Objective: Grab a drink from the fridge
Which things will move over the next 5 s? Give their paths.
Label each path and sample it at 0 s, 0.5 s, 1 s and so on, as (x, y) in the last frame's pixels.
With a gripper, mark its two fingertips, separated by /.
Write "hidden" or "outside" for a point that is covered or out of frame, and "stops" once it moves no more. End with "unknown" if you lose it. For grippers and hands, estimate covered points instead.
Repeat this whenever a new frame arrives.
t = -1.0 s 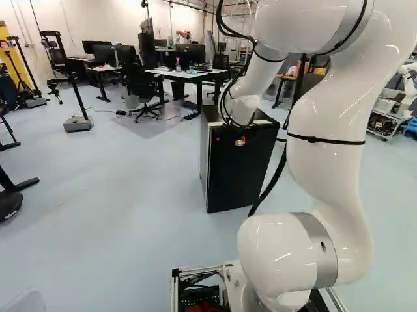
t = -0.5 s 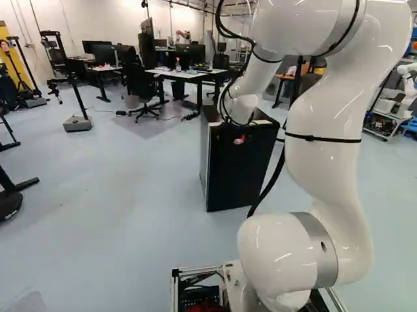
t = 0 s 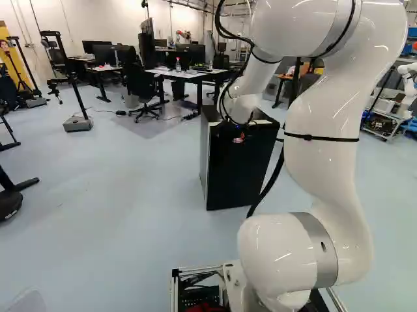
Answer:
robot's right gripper: (218, 135)/(240, 136) (217, 137)/(240, 138) (218, 135)/(242, 137) (225, 125)/(250, 127) (233, 115)/(258, 116) (236, 108)/(260, 108) (236, 104)/(260, 104) (237, 105)/(259, 105) (237, 108)/(257, 108) (237, 108)/(257, 108) (241, 107)/(252, 108)

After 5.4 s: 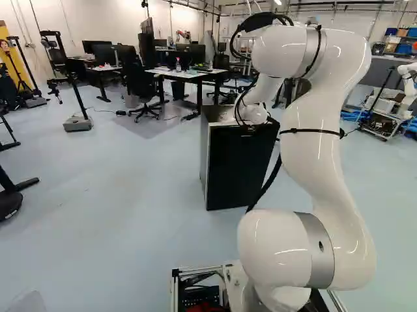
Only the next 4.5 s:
robot's right gripper: (243, 106)/(251, 106) (244, 101)/(252, 101) (244, 98)/(252, 98) (243, 99)/(251, 99) (240, 100)/(249, 100) (236, 104)/(245, 104) (230, 112)/(240, 112) (226, 123)/(237, 123) (224, 133)/(235, 132) (223, 139)/(234, 139)

